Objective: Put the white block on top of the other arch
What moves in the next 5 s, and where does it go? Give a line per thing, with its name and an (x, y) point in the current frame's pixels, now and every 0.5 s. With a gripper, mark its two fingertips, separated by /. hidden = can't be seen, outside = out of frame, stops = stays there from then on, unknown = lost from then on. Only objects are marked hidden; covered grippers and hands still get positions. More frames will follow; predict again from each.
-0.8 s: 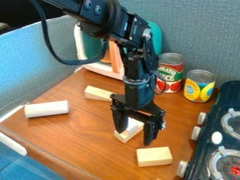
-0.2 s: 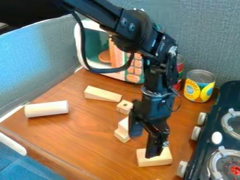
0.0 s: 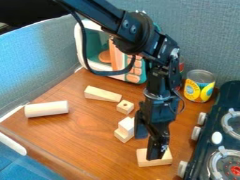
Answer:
pale rectangular wooden block: (154, 157) (154, 157) (154, 157) (150, 153) (148, 140) (134, 130) (131, 125) (129, 120) (127, 116) (126, 117) (124, 120)
black robot gripper: (141, 138)/(154, 159) (141, 147)/(153, 167) (147, 147)/(159, 165) (148, 144)/(158, 161) (146, 132)/(158, 148) (129, 123)/(142, 136) (127, 119)/(140, 131) (124, 115)/(137, 125) (122, 110)/(135, 120) (121, 112)/(133, 122) (118, 114)/(134, 124)

